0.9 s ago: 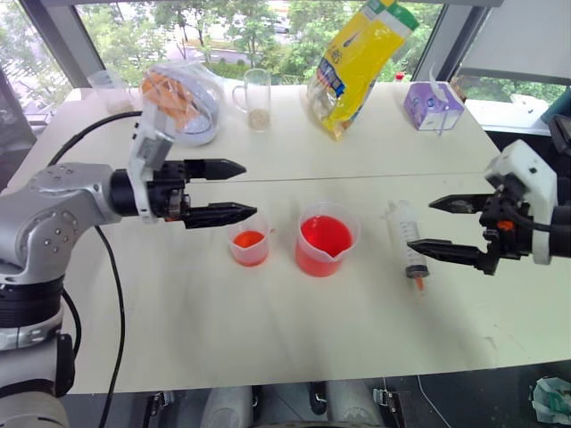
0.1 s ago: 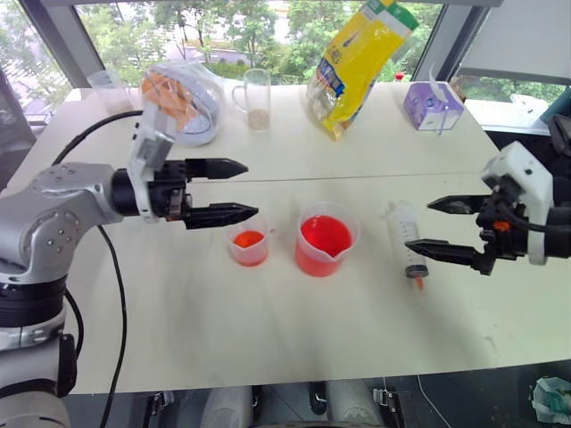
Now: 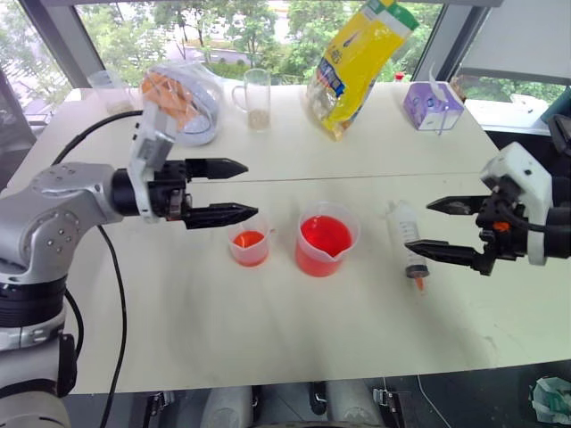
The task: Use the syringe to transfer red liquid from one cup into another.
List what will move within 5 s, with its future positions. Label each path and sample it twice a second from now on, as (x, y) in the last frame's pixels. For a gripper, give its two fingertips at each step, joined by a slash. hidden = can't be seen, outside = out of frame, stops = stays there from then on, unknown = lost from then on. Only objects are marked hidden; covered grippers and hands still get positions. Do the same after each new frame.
clear plastic syringe: (409, 243) (409, 243) (409, 243) (412, 242) (369, 157) (337, 163) (324, 194) (322, 198) (325, 195) (328, 191) (326, 185)
left gripper: (249, 169)/(259, 210) (257, 169)/(265, 211) (263, 169)/(271, 210) (260, 172)/(270, 213) (276, 151)/(281, 193) (295, 139)/(297, 182) (312, 132)/(318, 173) (321, 154)/(323, 168) (328, 152)/(330, 158) (332, 145)/(334, 152) (327, 138)/(328, 144)
right gripper: (426, 207)/(404, 244) (432, 211)/(402, 228) (399, 235)/(387, 239) (399, 238)/(392, 243) (366, 159)/(345, 172) (339, 162)/(315, 178) (327, 189)/(305, 205) (325, 193)/(303, 209) (328, 190)/(306, 205) (331, 192)/(310, 208) (330, 186)/(308, 204)

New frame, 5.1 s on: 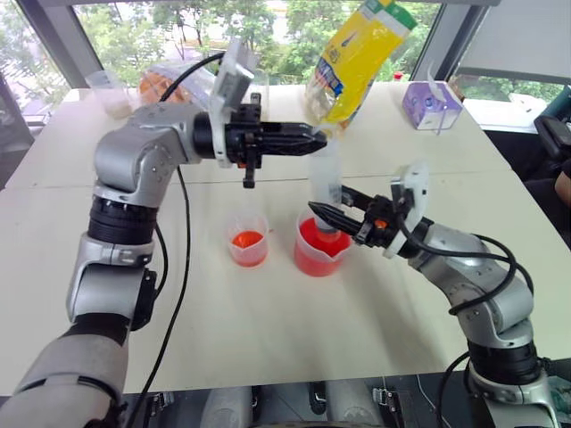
clear plastic syringe: (326, 184) (329, 168) (267, 124) (240, 158) (233, 166) (230, 166) (229, 167) (237, 149) (272, 160) (348, 200) (407, 235)
left gripper: (326, 136)/(327, 143) (281, 125)/(287, 165) (223, 72)/(237, 112) (225, 73)/(242, 113) (231, 87)/(244, 116) (235, 104)/(240, 117) (236, 112)/(238, 119) (224, 101)/(243, 139) (224, 105)/(239, 144) (242, 132)/(254, 173) (257, 156)/(266, 198)
right gripper: (329, 185)/(308, 203) (331, 171)/(309, 189) (271, 133)/(246, 152) (245, 163)/(223, 182) (238, 167)/(216, 187) (234, 164)/(212, 185) (233, 163)/(210, 184) (240, 144)/(217, 163) (273, 157)/(252, 172) (343, 196)/(329, 204) (397, 229)/(388, 231)

